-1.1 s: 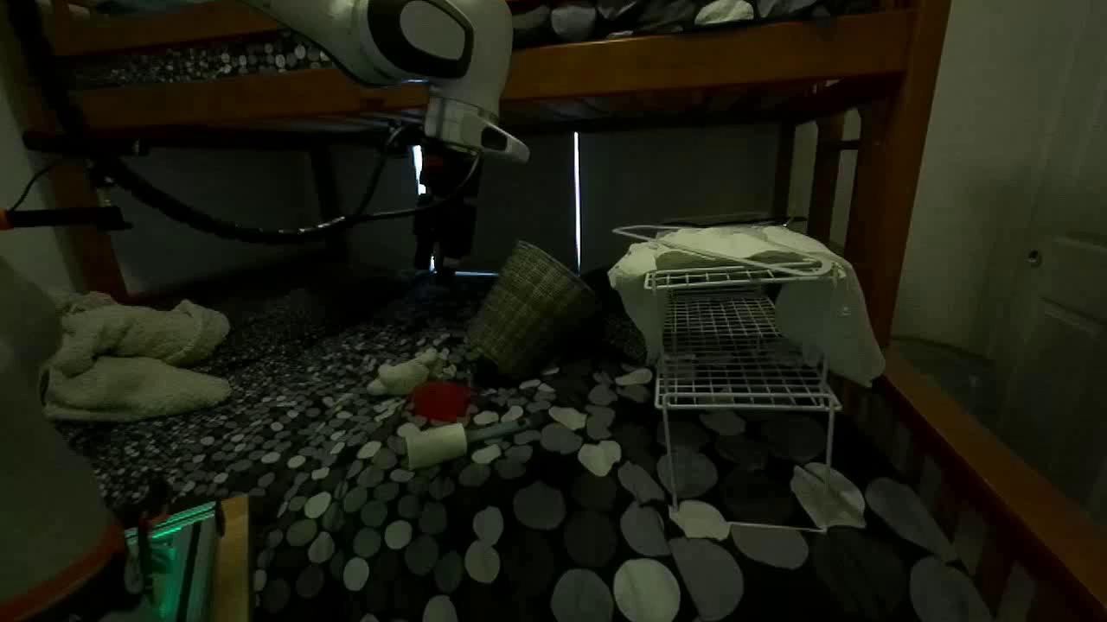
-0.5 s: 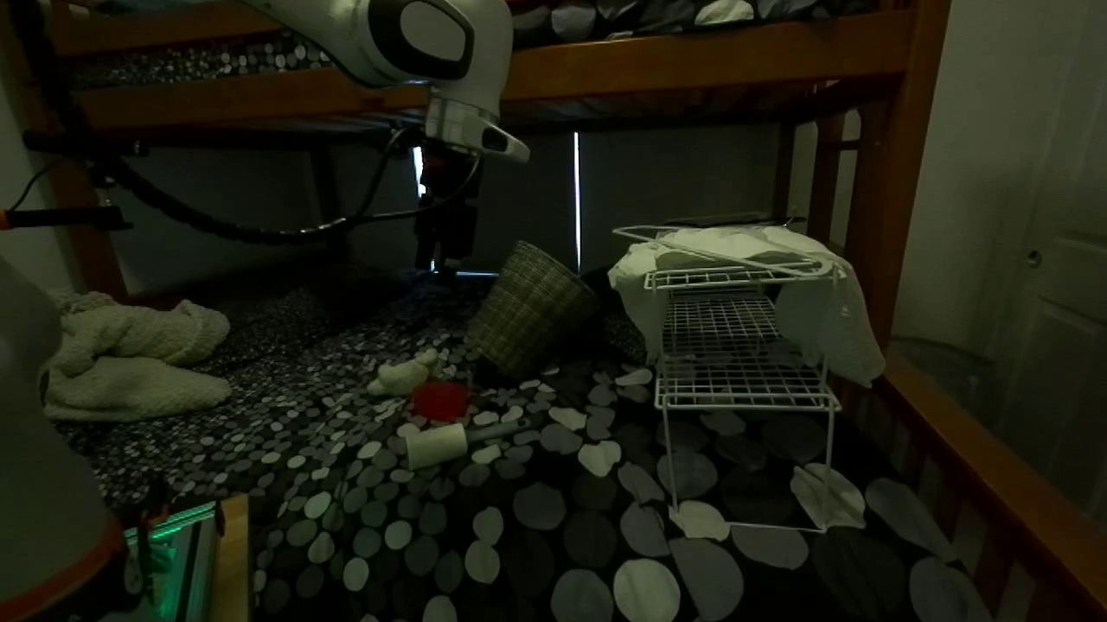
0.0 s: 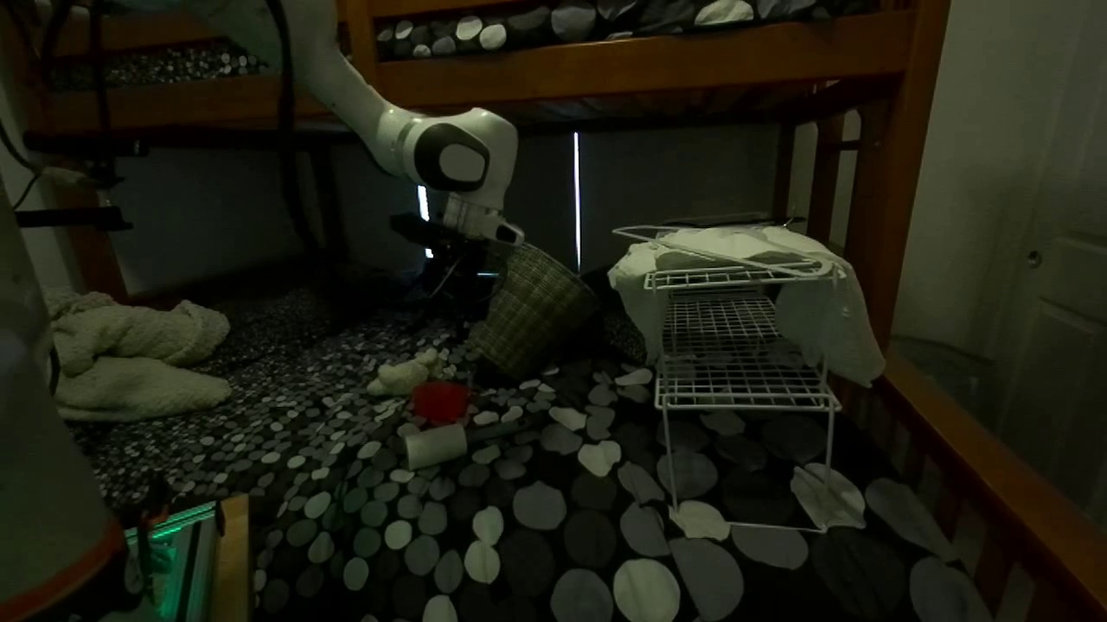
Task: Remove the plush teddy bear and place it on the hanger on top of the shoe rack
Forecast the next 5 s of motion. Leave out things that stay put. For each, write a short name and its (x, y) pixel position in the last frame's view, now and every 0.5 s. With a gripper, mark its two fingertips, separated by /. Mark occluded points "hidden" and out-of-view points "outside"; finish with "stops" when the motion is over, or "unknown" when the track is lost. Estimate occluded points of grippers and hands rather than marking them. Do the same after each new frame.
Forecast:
cream plush teddy bear: (403, 375) (403, 375) (403, 375) (403, 375) (403, 375) (403, 375) (403, 376) (405, 369) (412, 348) (437, 325) (496, 299)
gripper: (461, 338)/(430, 319) (460, 343)/(426, 325) (451, 336)/(416, 320) (386, 336)/(351, 325) (411, 349)/(376, 349) (418, 363)/(387, 362) (425, 375)/(411, 373) (417, 361)/(415, 360) (419, 320)/(417, 320) (414, 332)/(412, 331) (498, 297)/(497, 297)

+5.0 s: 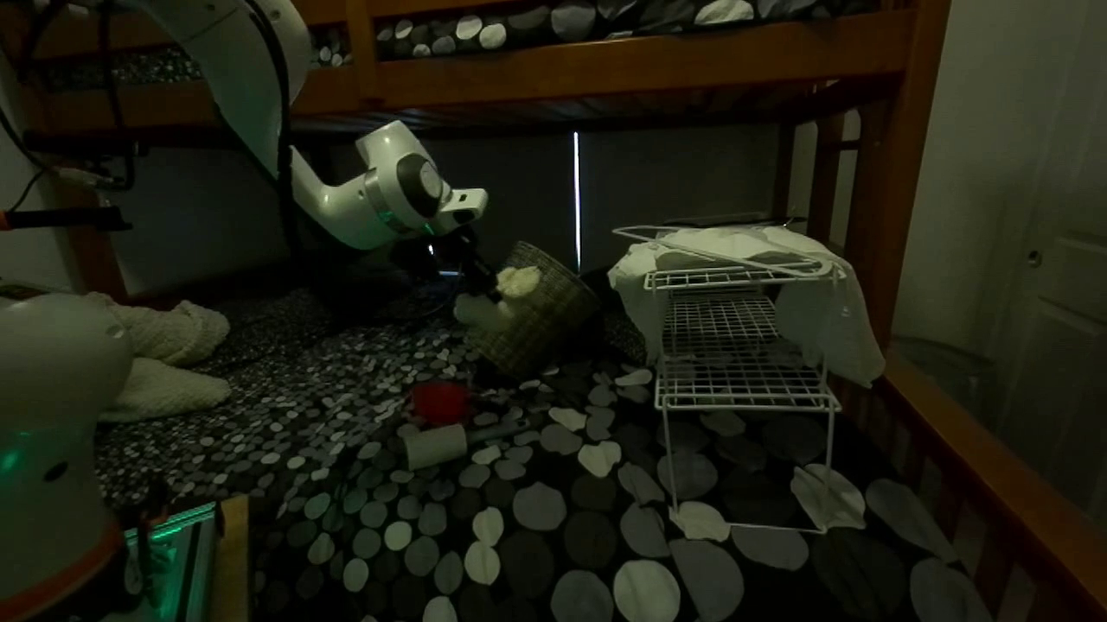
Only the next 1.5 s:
cream plush teddy bear: (496, 299) (573, 239) (654, 200) (730, 164)
gripper: (498, 297)/(497, 297) (570, 232)/(569, 231) (612, 196)/(611, 196) (714, 169)/(713, 168)

